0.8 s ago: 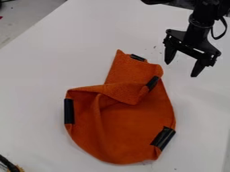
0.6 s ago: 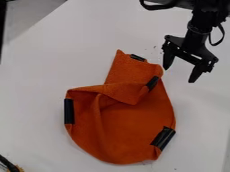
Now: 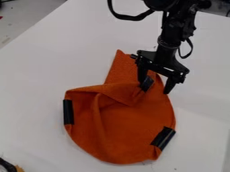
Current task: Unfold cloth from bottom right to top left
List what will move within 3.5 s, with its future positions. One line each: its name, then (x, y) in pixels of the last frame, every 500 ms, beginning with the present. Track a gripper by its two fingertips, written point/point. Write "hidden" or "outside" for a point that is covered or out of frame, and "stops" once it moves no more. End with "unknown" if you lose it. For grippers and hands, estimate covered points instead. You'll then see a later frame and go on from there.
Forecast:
orange cloth with black tape: (123, 111) (123, 111) (123, 111) (123, 111) (123, 111) (119, 109) (112, 103) (107, 95)
black robot gripper: (141, 83)/(166, 94) (136, 81)/(160, 92) (141, 86)/(155, 92) (144, 88)/(152, 92) (140, 78)/(145, 82) (112, 59)/(117, 63) (82, 53)/(87, 56) (71, 50)/(75, 54)

